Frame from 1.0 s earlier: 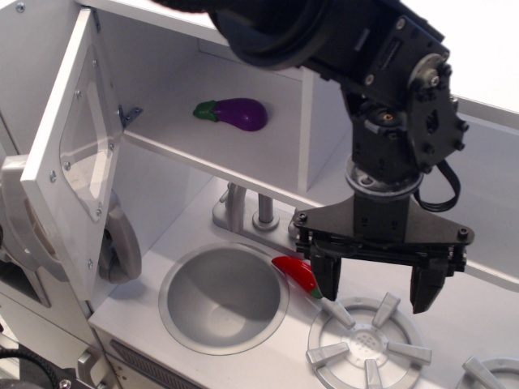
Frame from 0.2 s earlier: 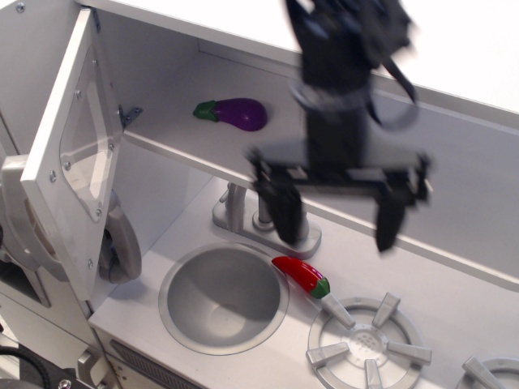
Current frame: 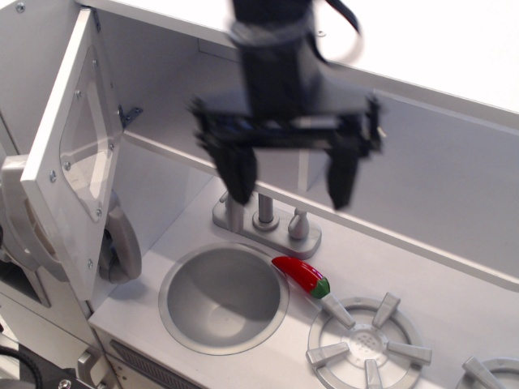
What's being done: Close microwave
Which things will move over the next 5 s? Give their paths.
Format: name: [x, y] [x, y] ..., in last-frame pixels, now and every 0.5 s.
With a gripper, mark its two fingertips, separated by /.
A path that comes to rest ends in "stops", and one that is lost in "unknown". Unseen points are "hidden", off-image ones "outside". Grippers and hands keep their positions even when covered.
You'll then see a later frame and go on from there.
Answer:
white microwave door: [79, 149] [79, 149] [79, 149] [79, 149] [84, 149] [116, 138] [159, 120] [194, 106] [194, 106] [196, 104] [201, 100]
black robot gripper: [242, 203]/[340, 209] [135, 156]/[225, 158] [28, 109]/[110, 108] [9, 115]/[89, 115] [31, 125]/[113, 125] [86, 145]/[172, 144] [147, 171]/[235, 172] [185, 187]/[273, 189] [139, 164]/[214, 166] [160, 119]/[231, 114] [165, 99]/[233, 91]

